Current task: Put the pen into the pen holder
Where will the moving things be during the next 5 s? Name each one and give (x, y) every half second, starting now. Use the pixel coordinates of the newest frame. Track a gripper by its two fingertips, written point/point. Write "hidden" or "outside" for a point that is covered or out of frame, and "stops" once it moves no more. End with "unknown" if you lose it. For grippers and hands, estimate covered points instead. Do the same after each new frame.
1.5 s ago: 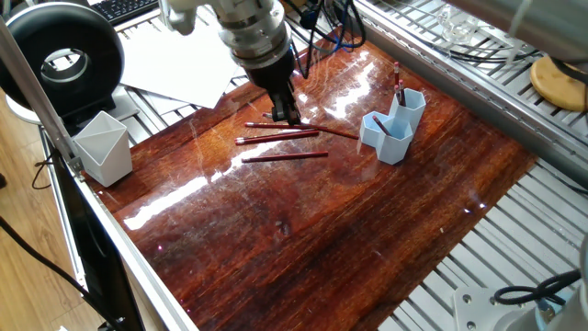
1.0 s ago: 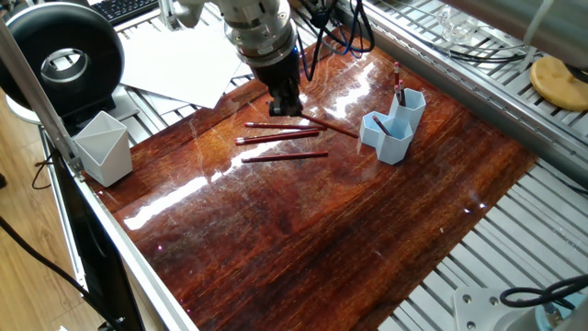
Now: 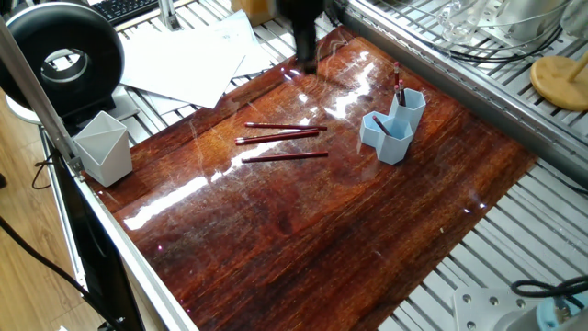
red pencil: (327, 79) (358, 68) (388, 56) (416, 46) (439, 34) (447, 29) (431, 33) (409, 38) (393, 45) (384, 53) (382, 60)
gripper: (314, 68)/(314, 67) (332, 56)/(332, 55) (371, 53)/(370, 53) (400, 39)/(400, 38) (412, 30)/(412, 30) (437, 10)/(437, 10) (428, 14)/(428, 13) (409, 21)/(409, 21) (395, 32)/(394, 32) (386, 43)/(385, 42) (383, 51)/(383, 50)

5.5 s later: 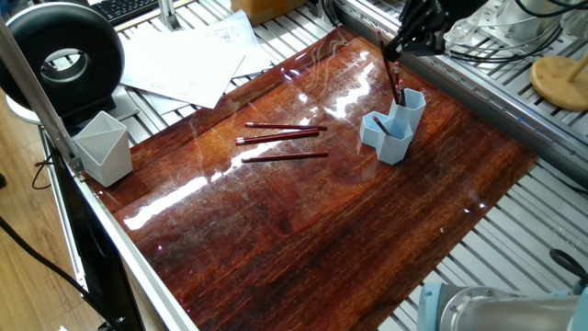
red pencil: (388, 67) (385, 63) (384, 70) (388, 82) (391, 96) (391, 105) (393, 111) (388, 127) (385, 131) stops
gripper: (388, 57)/(388, 56) (384, 51)/(384, 50) (382, 58)/(382, 57) (390, 73)/(390, 73) (394, 87)/(394, 87) (393, 96)/(393, 95) (391, 100)/(391, 100) (398, 111)/(397, 98) (405, 114)/(403, 101) (427, 112)/(427, 105) (441, 104)/(441, 103)

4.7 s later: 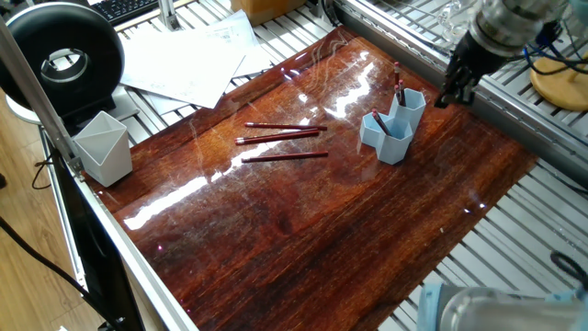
gripper: (434, 108)/(435, 106) (439, 105)/(439, 104) (432, 115)/(432, 115) (444, 117)/(444, 116) (440, 117)/(440, 116) (419, 124)/(422, 114) (375, 135)/(377, 126) (366, 136)/(369, 125) (357, 140)/(359, 125) (318, 146)/(320, 132) (288, 153)/(290, 139)

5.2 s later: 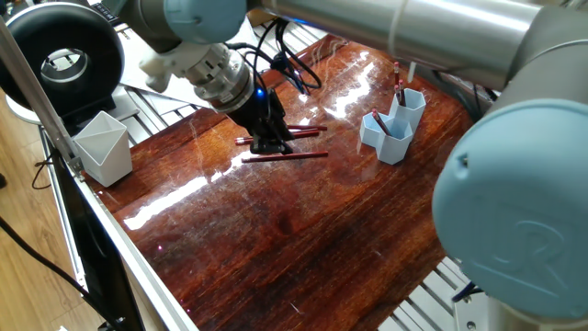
red pencil: (285, 157) (285, 157) (285, 157) (285, 157) (285, 157) (285, 157) (285, 157) (285, 157) (285, 156) (285, 149) (286, 140)
gripper: (289, 152)/(290, 138) (289, 149)/(290, 134) (279, 150)/(279, 135) (267, 153)/(267, 139) (268, 156)/(268, 141) (266, 159)/(265, 145) (265, 159)/(263, 146) (265, 159)/(263, 146) (263, 158)/(262, 152) (260, 154)/(260, 153) (264, 141)/(264, 140)

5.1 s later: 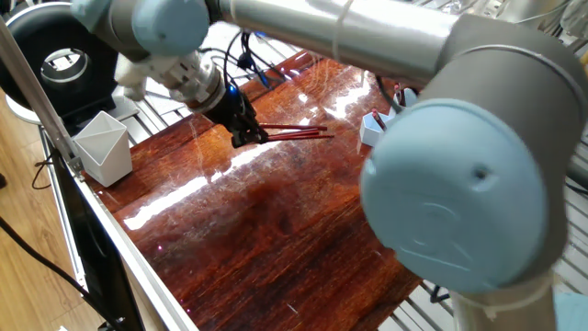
red pencil: (287, 139) (283, 138) (250, 157) (228, 156) (226, 159) (223, 158) (221, 139) (243, 102) (254, 94) (259, 93) (286, 76)
gripper: (265, 140)/(265, 139) (258, 137)/(258, 137) (230, 151)/(230, 150) (208, 148)/(209, 147) (206, 154)/(207, 153) (205, 150)/(205, 149) (204, 134)/(204, 134) (220, 94)/(220, 93) (228, 83)/(228, 82) (234, 77)/(234, 76) (253, 63)/(253, 63)

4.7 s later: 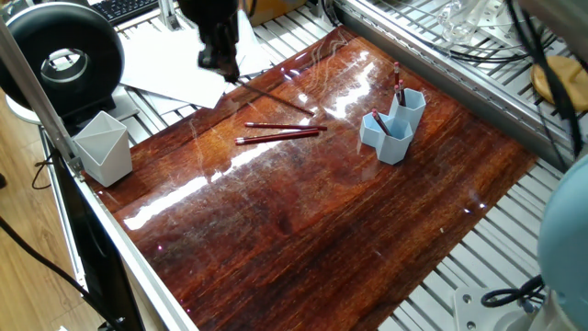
red pencil: (262, 93) (302, 65) (334, 53) (355, 38) (380, 30) (396, 29) (400, 32) (430, 32) (456, 33) (458, 37) (454, 39)
gripper: (236, 76)/(236, 75) (293, 46)/(293, 45) (320, 39)/(320, 38) (338, 23)/(338, 22) (372, 8)/(372, 8) (387, 17)/(386, 17) (384, 17)/(384, 17) (430, 19)/(430, 18) (440, 22)/(440, 22) (440, 23)/(440, 23) (448, 22)/(448, 22)

